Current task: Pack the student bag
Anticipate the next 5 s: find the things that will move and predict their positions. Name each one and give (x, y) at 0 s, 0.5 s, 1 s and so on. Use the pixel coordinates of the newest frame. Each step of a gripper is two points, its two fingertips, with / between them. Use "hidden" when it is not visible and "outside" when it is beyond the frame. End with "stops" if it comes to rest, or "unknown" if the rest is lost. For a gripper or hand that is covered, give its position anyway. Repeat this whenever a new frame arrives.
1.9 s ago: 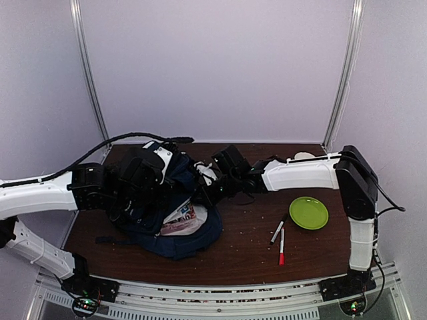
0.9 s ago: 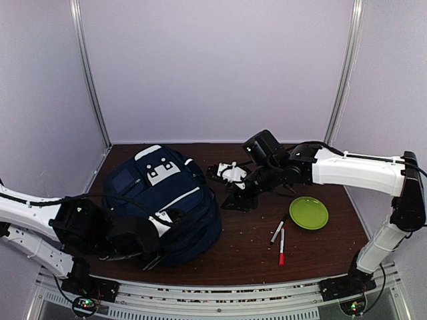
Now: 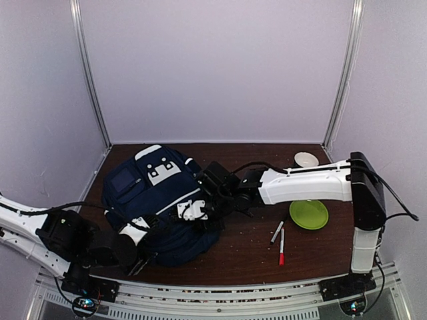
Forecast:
navy blue backpack: (161, 204) (164, 199) (167, 194) (166, 194) (166, 195) (167, 194) (167, 193) (169, 193) stops
left gripper: (129, 275)/(135, 274) (147, 261)/(153, 259) (164, 248)/(171, 245) (167, 250)/(175, 247) (167, 253)/(175, 250) (169, 244)/(177, 241) (168, 233)/(178, 229) (166, 244)/(177, 239) (168, 254)/(179, 249) (173, 249)/(183, 245) (179, 241)/(187, 238)
right gripper: (196, 229)/(206, 231) (211, 209)/(216, 211) (225, 193)/(228, 195) (223, 211)/(227, 214) (218, 219)/(222, 222) (214, 216)/(219, 220) (209, 217)/(213, 222) (228, 215)/(231, 218) (233, 212)/(236, 215) (230, 211)/(233, 215) (227, 211)/(231, 215)

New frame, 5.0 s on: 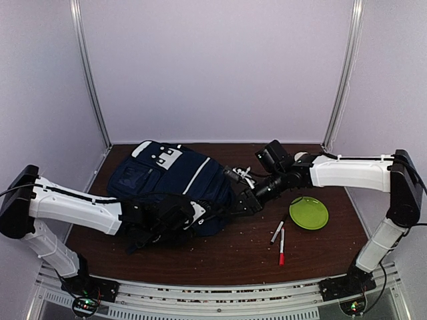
left gripper: (179, 241)/(187, 238) (163, 240)/(169, 237) (157, 240)/(162, 237) (154, 238)/(158, 235) (153, 237)/(157, 235) (156, 241)/(161, 238) (171, 242)/(178, 239) (179, 249)/(189, 246) (185, 250)/(195, 246) (191, 248)/(201, 243) (184, 246)/(193, 242)
right gripper: (228, 211)/(231, 215) (206, 226)/(212, 231) (199, 231)/(206, 237) (197, 230)/(209, 239) (198, 229)/(214, 240) (205, 224)/(217, 232) (213, 220)/(223, 227) (217, 218)/(226, 225) (219, 216)/(228, 223) (221, 215)/(229, 221) (224, 205)/(229, 210)

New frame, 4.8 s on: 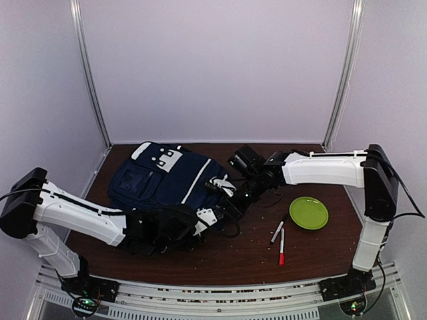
navy blue backpack: (169, 190) (170, 189) (176, 188) (196, 188) (194, 189) (194, 189) (194, 189) (194, 189) (194, 188) (193, 188) (189, 187)
left gripper: (189, 247)/(199, 242) (174, 243)/(179, 241) (168, 239)/(172, 237) (170, 226)/(174, 224) (187, 234)/(191, 232) (187, 235)/(191, 232) (188, 235)/(192, 232) (194, 236)/(200, 232) (214, 236)/(221, 233) (219, 235)/(225, 232) (205, 234)/(210, 231)
right gripper: (220, 211)/(227, 217) (232, 193)/(235, 196) (244, 189)/(246, 191) (257, 202)/(260, 204) (256, 210)/(261, 212) (252, 216)/(256, 219) (250, 219)/(253, 221) (248, 217)/(252, 219) (252, 212)/(255, 215) (251, 209)/(255, 211) (243, 202)/(246, 205)

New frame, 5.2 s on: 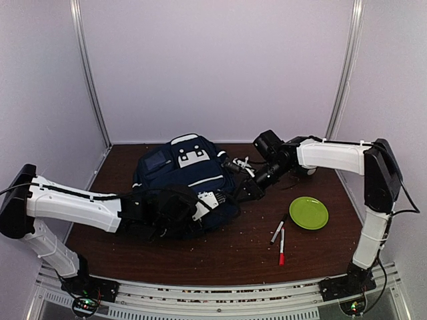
navy blue backpack: (185, 187) (190, 189) (191, 190) (189, 191) (187, 191) (192, 193) (197, 193) stops
left gripper: (194, 233)/(199, 230) (199, 237)/(203, 235) (197, 237)/(202, 234) (192, 241)/(197, 238) (187, 245)/(192, 242) (179, 239)/(186, 235) (172, 223)/(181, 217) (192, 216)/(201, 209) (196, 219)/(204, 213) (197, 216)/(204, 211) (194, 206)/(198, 204)
right gripper: (236, 199)/(238, 201) (247, 208)/(250, 211) (245, 201)/(248, 204) (245, 192)/(248, 194) (245, 182)/(248, 184) (266, 170)/(271, 172) (286, 172)/(291, 174) (274, 204)/(283, 206) (273, 206)/(282, 208) (273, 207)/(282, 209) (276, 212)/(285, 214)

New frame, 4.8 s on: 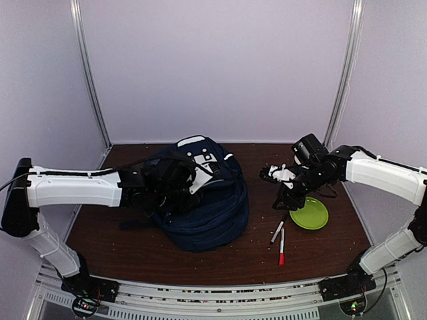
red-capped marker: (282, 247) (282, 247) (282, 247) (281, 248) (273, 250) (269, 249) (269, 246) (266, 239) (266, 227) (265, 215) (266, 213)
left gripper: (193, 206)/(197, 203) (194, 207)/(198, 204) (192, 211)/(198, 207) (192, 209)/(199, 204) (192, 208)/(200, 201) (191, 206)/(199, 200) (191, 206)/(198, 200) (191, 205)/(197, 200) (195, 208)/(201, 203) (199, 211)/(205, 206) (199, 215)/(205, 210)
right gripper: (273, 207)/(282, 209) (281, 221)/(292, 222) (282, 246)/(294, 246) (278, 249)/(289, 254) (266, 251)/(273, 257) (266, 248)/(268, 254) (272, 243)/(273, 249) (270, 237)/(271, 242) (271, 226)/(271, 231) (271, 214)/(270, 219) (272, 212)/(271, 217)

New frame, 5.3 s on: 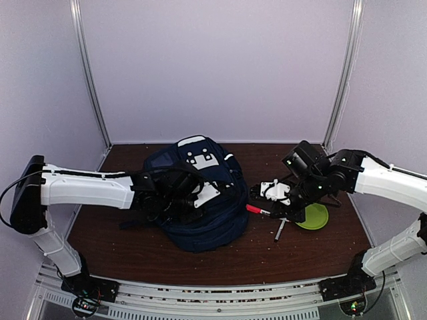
red-capped marker: (266, 213) (264, 207) (244, 186) hidden hidden hidden hidden hidden hidden hidden hidden
left gripper: (197, 219)/(202, 215) (193, 205)/(197, 203) (193, 189)/(197, 186) (193, 182)/(196, 180) (189, 178)/(193, 175) (186, 178)/(190, 175) (188, 179)/(192, 176) (191, 181)/(195, 178) stops
right gripper: (272, 212)/(271, 217) (270, 207)/(269, 212) (249, 187)/(251, 193) (217, 192)/(219, 198) (199, 192)/(202, 199) (195, 192)/(199, 202) (223, 204)/(231, 214) (256, 222)/(267, 229) (273, 227)/(286, 232) (274, 227)/(284, 232) (255, 240)/(262, 245)

